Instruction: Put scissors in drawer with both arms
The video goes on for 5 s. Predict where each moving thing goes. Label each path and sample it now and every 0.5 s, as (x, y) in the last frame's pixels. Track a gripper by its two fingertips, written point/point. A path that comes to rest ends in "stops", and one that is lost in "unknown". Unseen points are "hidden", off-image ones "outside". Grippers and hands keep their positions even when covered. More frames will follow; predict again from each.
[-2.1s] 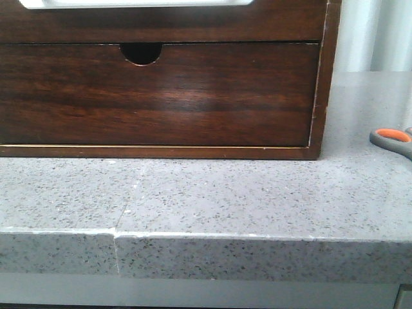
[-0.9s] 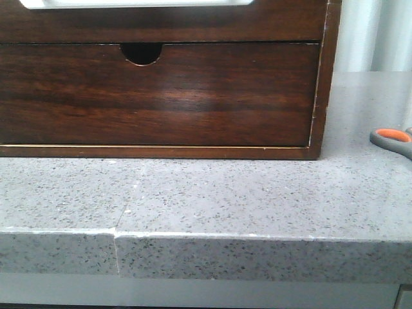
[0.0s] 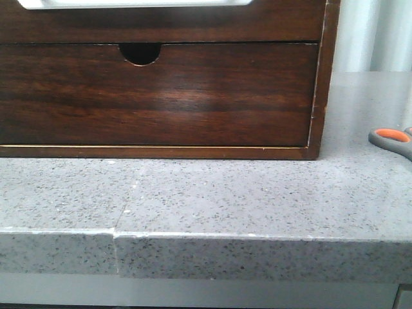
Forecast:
wooden drawer with white handle: (161, 20) (161, 20) (161, 20) (161, 20) (164, 20) (170, 20) (181, 20) (190, 24) (193, 35) (189, 35) (189, 35)
right gripper: outside outside outside outside outside outside outside outside outside (389, 153)/(411, 145) (407, 155)/(411, 145)

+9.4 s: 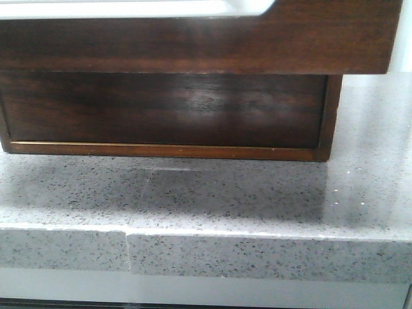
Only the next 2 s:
wooden drawer with white handle: (196, 36) (194, 36) (192, 36) (188, 36) (182, 37)

